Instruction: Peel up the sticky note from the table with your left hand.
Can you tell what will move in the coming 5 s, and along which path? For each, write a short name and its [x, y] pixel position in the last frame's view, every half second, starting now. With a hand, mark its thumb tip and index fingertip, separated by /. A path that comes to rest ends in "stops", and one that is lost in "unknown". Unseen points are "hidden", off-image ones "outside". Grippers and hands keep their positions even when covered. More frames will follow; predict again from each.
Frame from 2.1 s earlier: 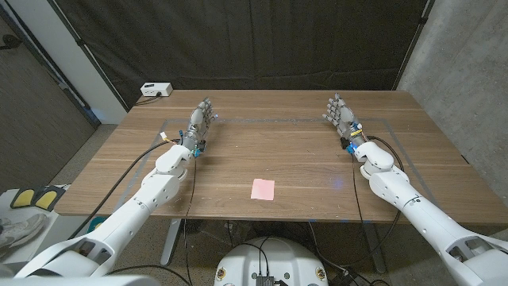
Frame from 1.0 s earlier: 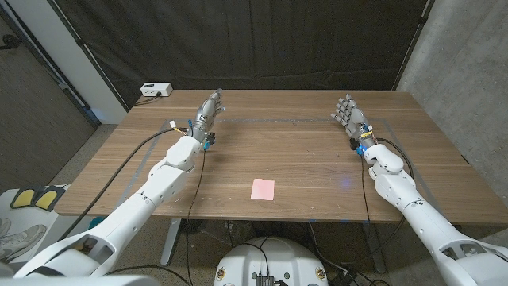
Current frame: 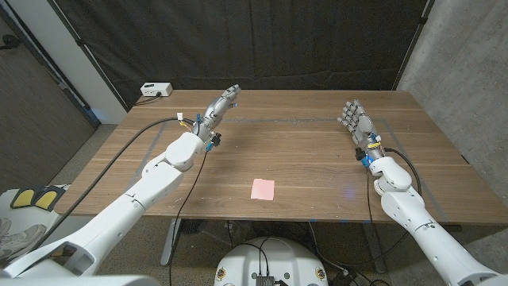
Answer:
left robot hand: [239, 90]/[237, 85] [250, 96]/[250, 90] [261, 103]/[263, 94] [271, 112]/[273, 102] [279, 123]/[281, 111] [281, 133]/[283, 121] [281, 143]/[284, 131] [280, 153]/[285, 140] [279, 160]/[284, 148] [276, 168]/[284, 156] [274, 176]/[282, 165]
right robot hand: [360, 107]/[356, 100] [365, 111]/[362, 104] [371, 115]/[367, 107] [375, 118]/[371, 110] [377, 120]/[373, 112] stops

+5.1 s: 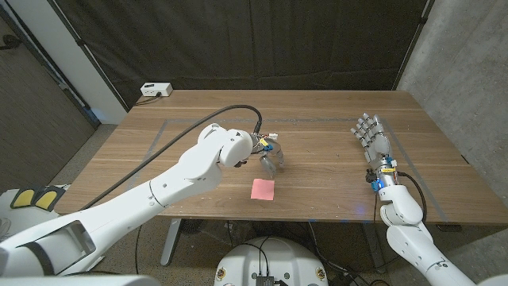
left robot hand: [273, 177]/[282, 167] [273, 183]/[281, 174] [273, 188]/[281, 180] [271, 191]/[279, 182] [268, 193]/[275, 184] [265, 194]/[272, 184] stops
right robot hand: [379, 124]/[376, 114] [380, 126]/[378, 116] [382, 128]/[379, 119] [384, 130]/[381, 120] [386, 132]/[384, 122] [387, 132]/[385, 122] stops

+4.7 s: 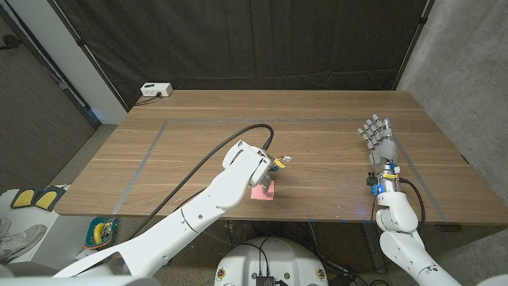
right robot hand: [388, 129]/[387, 118] [388, 129]/[387, 118] [389, 129]/[387, 118] [389, 129]/[387, 118] [388, 128]/[387, 118] [388, 128]/[387, 118] [389, 129]/[388, 118] [391, 128]/[390, 118] [393, 129]/[392, 119] [396, 130]/[396, 119] [397, 130]/[398, 120]

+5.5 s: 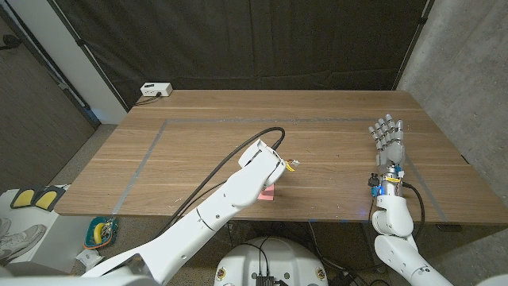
pink sticky note: [263, 189] [264, 189] [266, 189] [268, 189] [267, 189] [267, 189] [271, 186] [277, 174] [284, 161] [288, 147] [276, 124]
left robot hand: [260, 191]/[269, 184] [264, 191]/[270, 184] [268, 193]/[271, 184] [269, 193]/[271, 185] [270, 188]/[271, 184] [270, 186]/[271, 183] [276, 183]/[274, 179] [280, 171]/[279, 167] [285, 159]/[284, 154] [288, 144]/[286, 139] [274, 121]/[271, 118]
right robot hand: [399, 131]/[400, 121] [401, 131]/[402, 120] [404, 132]/[405, 121] [406, 133]/[407, 122] [406, 132]/[407, 121] [405, 132]/[407, 121] [404, 131]/[406, 121] [402, 128]/[404, 118] [400, 125]/[401, 115] [398, 122]/[398, 111] [392, 114]/[391, 103]

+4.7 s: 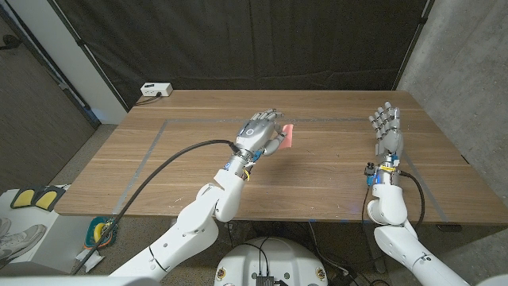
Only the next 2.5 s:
pink sticky note: [285, 137] [270, 115] [256, 107] [252, 104] [243, 121] [230, 152]
left robot hand: [285, 133]/[282, 130] [267, 113]/[264, 110] [250, 107]/[250, 105] [246, 102]/[243, 100] [242, 94]/[235, 90] [238, 84]/[227, 75]
right robot hand: [396, 119]/[396, 108] [389, 111]/[388, 100] [381, 102]/[380, 92] [377, 99]/[376, 88] [375, 97]/[373, 87] [373, 97]/[371, 87]

